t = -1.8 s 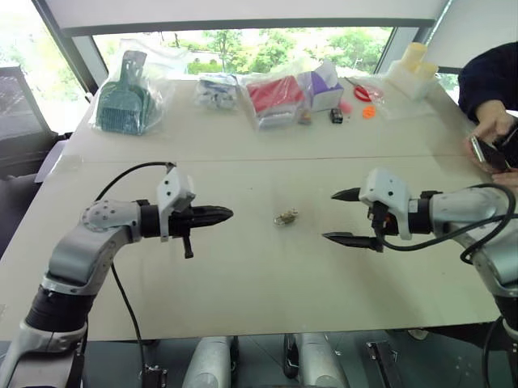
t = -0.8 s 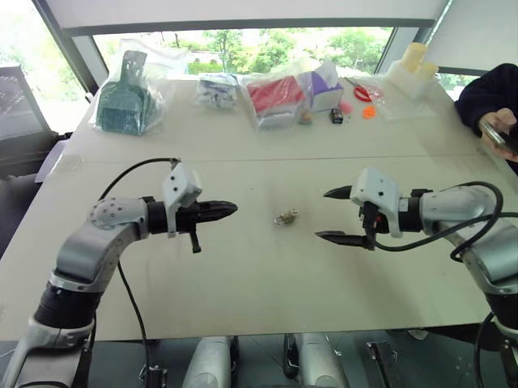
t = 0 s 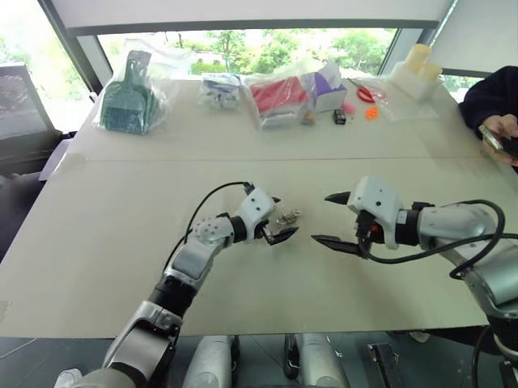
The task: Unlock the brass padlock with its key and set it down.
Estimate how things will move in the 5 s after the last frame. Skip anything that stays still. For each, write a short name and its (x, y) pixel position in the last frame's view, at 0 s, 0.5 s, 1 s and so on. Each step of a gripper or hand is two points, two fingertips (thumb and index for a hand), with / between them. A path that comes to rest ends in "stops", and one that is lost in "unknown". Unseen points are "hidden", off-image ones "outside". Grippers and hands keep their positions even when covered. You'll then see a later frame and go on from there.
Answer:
brass padlock: (287, 219) (288, 216) (289, 215) (289, 215) (288, 214) (287, 213) (276, 213) (263, 209) (252, 205) (251, 203) (251, 201)
small silver key: (296, 213) (297, 211) (299, 210) (300, 210) (299, 210) (298, 209) (287, 210) (275, 208) (265, 205) stops
dark smartphone: (500, 143) (502, 148) (503, 150) (503, 151) (502, 151) (500, 152) (497, 150) (496, 149) (495, 149) (498, 154) (501, 159)
left gripper: (282, 200)/(299, 227) (289, 207)/(297, 218) (277, 218)/(279, 221) (272, 211)/(282, 228) (281, 205)/(294, 225) (288, 208)/(296, 215) (277, 207)/(284, 215) (265, 203)/(269, 214) (254, 199)/(257, 212) stops
right gripper: (324, 199)/(311, 236) (326, 198)/(311, 235) (320, 198)/(306, 235) (313, 197)/(299, 235) (312, 195)/(298, 233) (313, 193)/(299, 231) (298, 196)/(287, 224) (278, 200)/(274, 214) (261, 203)/(262, 206) (257, 192)/(260, 207) (253, 182)/(258, 208)
human hand: (515, 136)/(508, 160) (515, 133)/(509, 165) (515, 132)/(510, 168) (514, 133)/(510, 170) (511, 138)/(509, 171) (506, 145)/(508, 171) (505, 142)/(505, 170) (504, 140)/(503, 168) (503, 137)/(502, 167) (507, 137)/(498, 164) (511, 136)/(494, 160)

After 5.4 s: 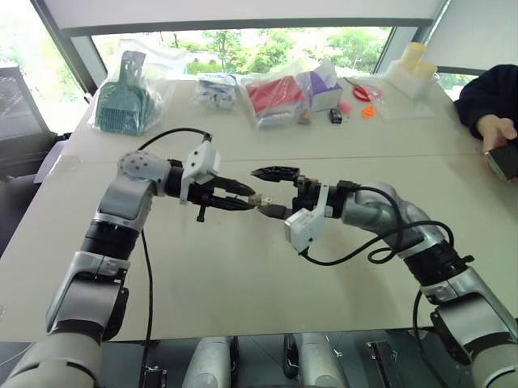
dark smartphone: (504, 162) (504, 162) (503, 163) (502, 163) (501, 162) (497, 159) (495, 158) (494, 158) (494, 158) stops
left gripper: (255, 193)/(255, 207) (255, 193)/(254, 207) (254, 191)/(254, 206) (252, 183)/(252, 204) (246, 168)/(248, 196) (245, 191)/(245, 193) (239, 205)/(238, 208) (237, 210)/(237, 212) (242, 204)/(241, 206) (245, 199)/(244, 201) (237, 207)/(237, 209)
right gripper: (250, 173)/(257, 209) (248, 175)/(256, 206) (251, 185)/(258, 200) (252, 190)/(258, 196) (252, 189)/(258, 196) (252, 189)/(258, 196) (252, 188)/(258, 196) (252, 188)/(258, 196) (252, 188)/(258, 196) (252, 188)/(258, 196) (258, 190)/(263, 196)
human hand: (514, 136)/(490, 158) (514, 136)/(489, 158) (513, 136)/(489, 158) (511, 138)/(488, 158) (509, 140)/(492, 162) (501, 146)/(502, 177) (496, 144)/(502, 177) (496, 144)/(502, 176) (498, 144)/(502, 177) (500, 145)/(501, 177) (496, 141)/(496, 174)

